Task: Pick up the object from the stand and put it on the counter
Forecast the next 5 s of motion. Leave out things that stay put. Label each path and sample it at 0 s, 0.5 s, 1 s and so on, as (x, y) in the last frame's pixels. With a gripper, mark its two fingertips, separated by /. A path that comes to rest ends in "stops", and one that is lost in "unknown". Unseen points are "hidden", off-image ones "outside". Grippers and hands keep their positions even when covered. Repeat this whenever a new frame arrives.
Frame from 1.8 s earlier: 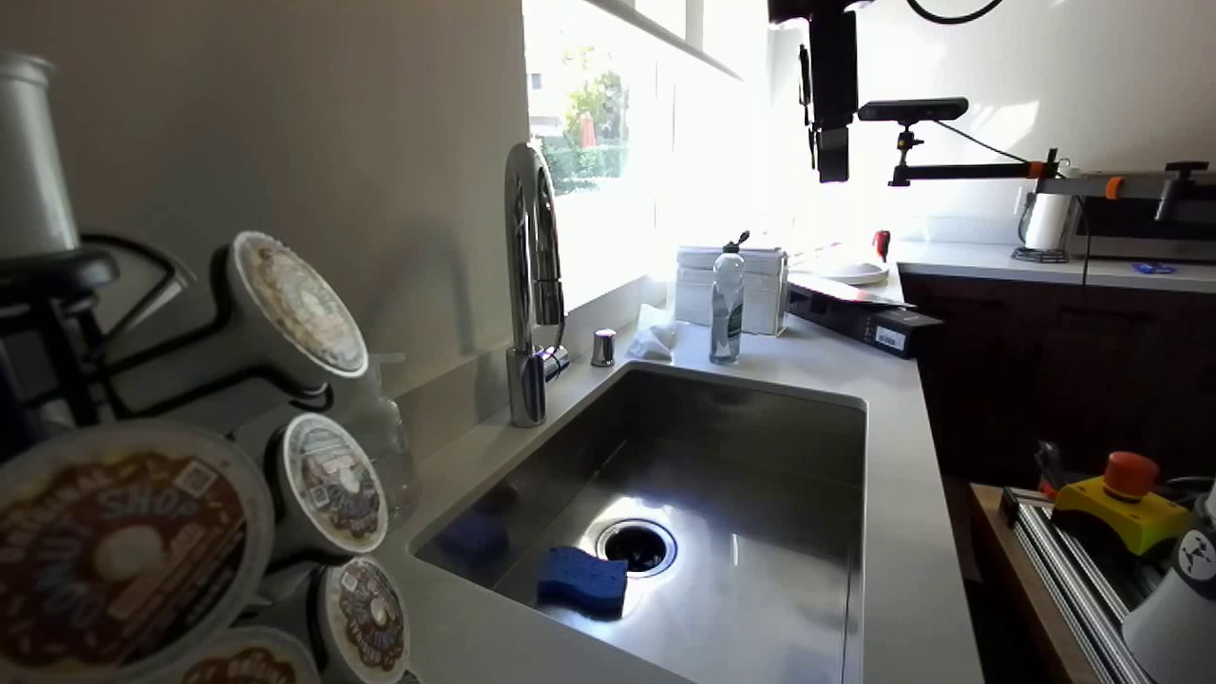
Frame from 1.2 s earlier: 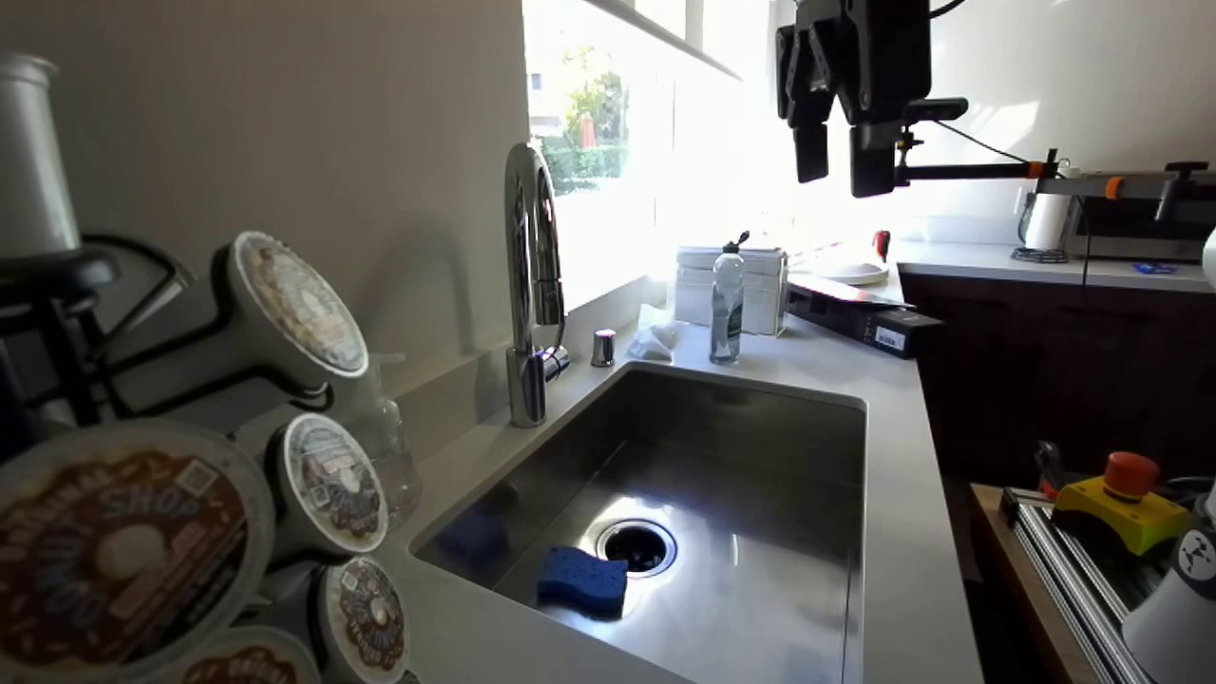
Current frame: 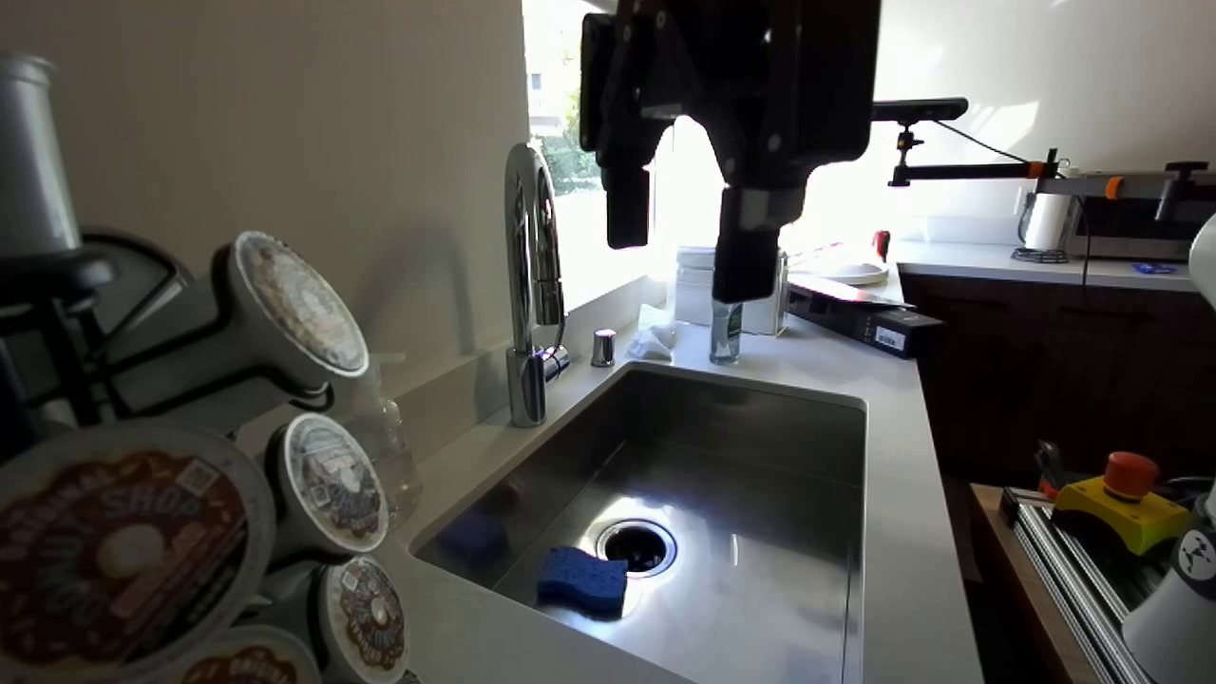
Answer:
gripper: (624, 246)/(727, 297) (524, 227)/(602, 288) (520, 221)/(591, 280) (441, 178)/(436, 223) (436, 193)/(409, 240) (408, 219)/(360, 283) (372, 249)/(303, 334) (349, 257)/(273, 344) (329, 249)/(247, 336) (306, 290)/(255, 354) (306, 289)/(257, 353)

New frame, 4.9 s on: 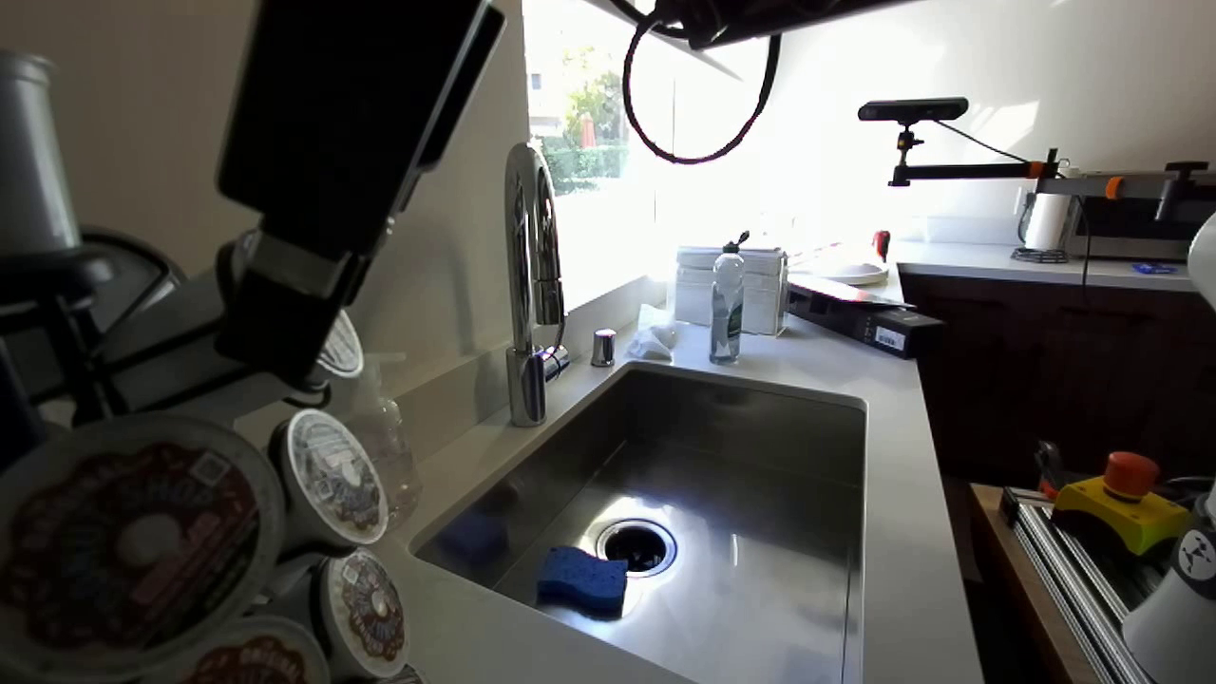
white coffee pod: (251, 327) (255, 318) (257, 313) (263, 303) (281, 285) (314, 234) (360, 157) (461, 132) (563, 108) (646, 110) (655, 110)
gripper: (306, 289)/(256, 353) (311, 278)/(265, 338) (312, 277)/(266, 335) (315, 262)/(272, 314) (327, 245)/(289, 290) (357, 197)/(327, 228) (379, 101)/(351, 106) (448, 41)/(430, 30) (577, 45)/(560, 42) (671, 93)/(652, 94) (674, 92)/(653, 94)

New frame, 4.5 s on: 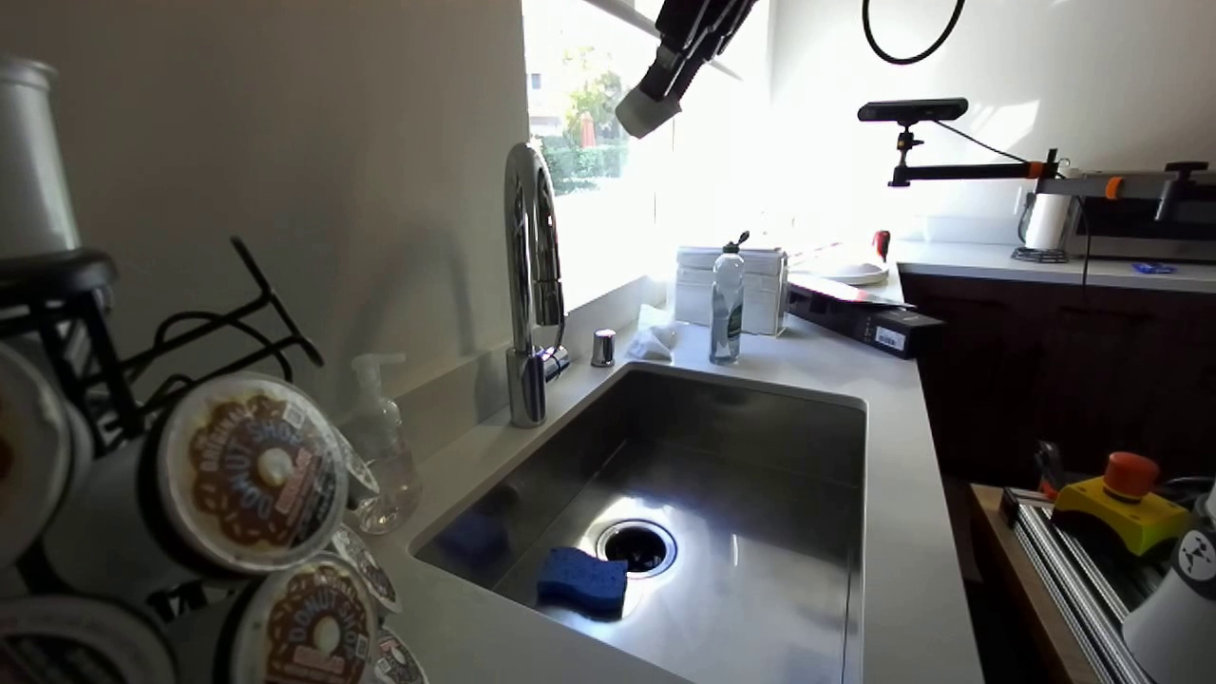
white coffee pod: (646, 110) (652, 109) (705, 125) (746, 149) (788, 172) (818, 190) (830, 203) (840, 228) (839, 245) (838, 262) (838, 283)
gripper: (670, 92)/(650, 93) (673, 92)/(653, 94) (729, 113)/(703, 116) (811, 158)/(782, 161) (839, 179)/(807, 182) (839, 178)/(807, 181) (857, 193)/(822, 194) (863, 218)/(828, 217) (861, 217)/(826, 216) (859, 244)/(825, 244) (861, 278)/(829, 278)

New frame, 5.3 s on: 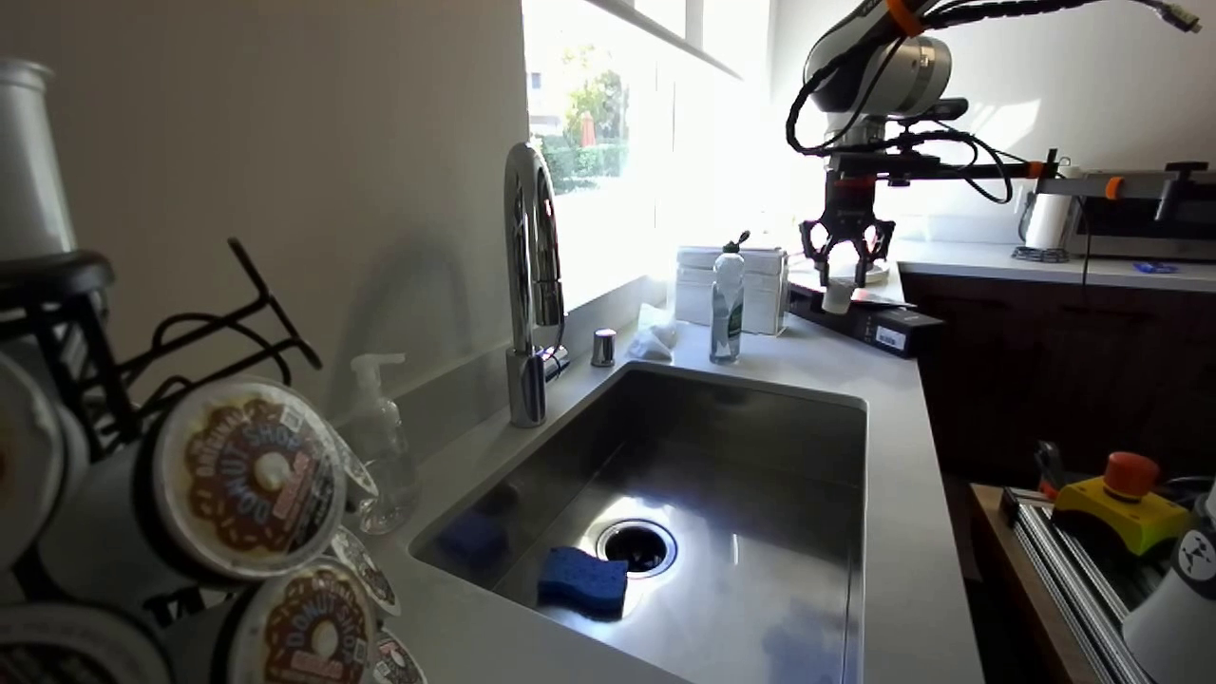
white coffee pod: (838, 296) (833, 302) (834, 310) (837, 327) (840, 344) (840, 356) stops
gripper: (859, 287)/(827, 287) (852, 294)/(821, 295) (853, 299)/(822, 300) (854, 319)/(825, 322) (856, 335)/(828, 339) (855, 344)/(829, 348) (853, 354)/(826, 359) (860, 347)/(814, 354) (859, 345)/(813, 353) (854, 327)/(810, 332) (859, 308)/(815, 310)

